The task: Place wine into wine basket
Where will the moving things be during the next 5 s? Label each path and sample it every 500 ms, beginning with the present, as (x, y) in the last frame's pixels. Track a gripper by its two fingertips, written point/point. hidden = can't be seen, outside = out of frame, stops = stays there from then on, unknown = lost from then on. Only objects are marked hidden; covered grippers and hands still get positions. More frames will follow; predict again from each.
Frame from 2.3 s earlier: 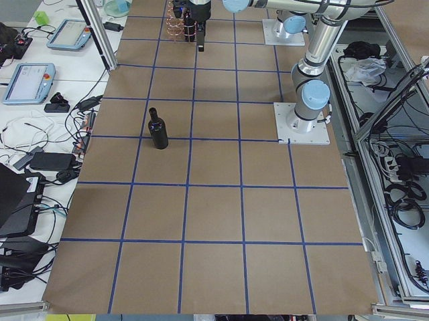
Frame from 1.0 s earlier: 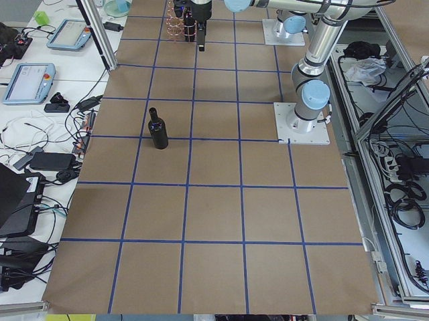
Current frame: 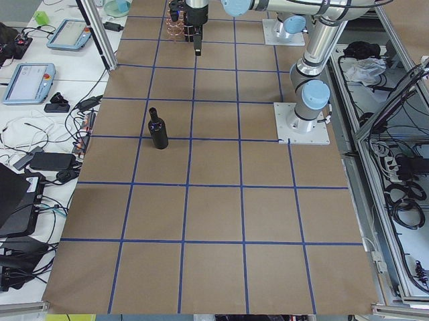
dark wine bottle: (158, 131) (158, 131) (158, 131) (158, 131) (158, 131) (158, 131) (158, 131) (158, 131) (157, 123) (156, 115) (168, 93)
robot's left gripper: (198, 55)/(199, 41) (188, 70)/(188, 56) (168, 94)/(168, 77) (153, 111)/(153, 95) (152, 119)/(152, 104) (153, 123)/(153, 111) (153, 124)/(154, 112) (155, 123)/(155, 115) (156, 121)/(156, 115) (155, 110)/(155, 105) (164, 76)/(164, 71)

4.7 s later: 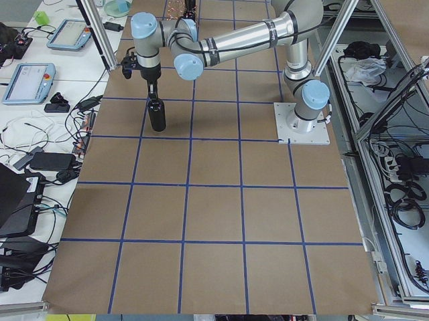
dark wine bottle: (156, 112) (173, 84) (188, 63) (197, 61) (205, 59) (211, 58) (213, 59) stops
robot's left gripper: (155, 101)/(155, 95) (170, 66)/(170, 62) (190, 50)/(190, 46) (204, 47)/(204, 43) (209, 45)/(210, 41) (210, 45)/(211, 41) (213, 48)/(213, 44) (213, 48)/(213, 44) (212, 47)/(213, 42) (206, 41)/(207, 29) (193, 41)/(192, 27)

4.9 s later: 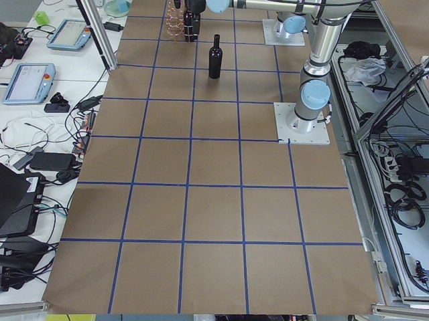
dark wine bottle: (214, 60) (214, 60) (214, 60) (214, 60) (214, 60) (214, 60) (214, 59) (212, 54) (210, 44) (207, 25) (205, 9)
robot's left gripper: (195, 39)/(195, 26) (183, 58)/(180, 43) (184, 64)/(179, 49) (194, 63)/(189, 49) (199, 65)/(194, 51) (195, 67)/(190, 53) (193, 67)/(187, 53) (193, 70)/(188, 56) (192, 69)/(187, 55) (192, 64)/(188, 50) (194, 64)/(190, 49)
robot's right gripper: outside outside outside (211, 15)/(213, 5) (211, 35)/(213, 24) (213, 46)/(215, 34) (216, 47)/(217, 40) (215, 44)/(216, 40) (210, 30)/(211, 26) (208, 7)/(208, 4) outside

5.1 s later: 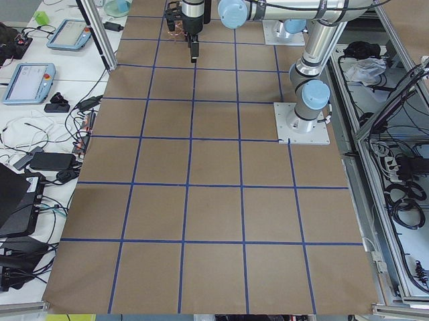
robot's left gripper: (194, 63)/(191, 49) (194, 53)/(195, 41) (198, 49)/(199, 36) (202, 48)/(203, 34) stops

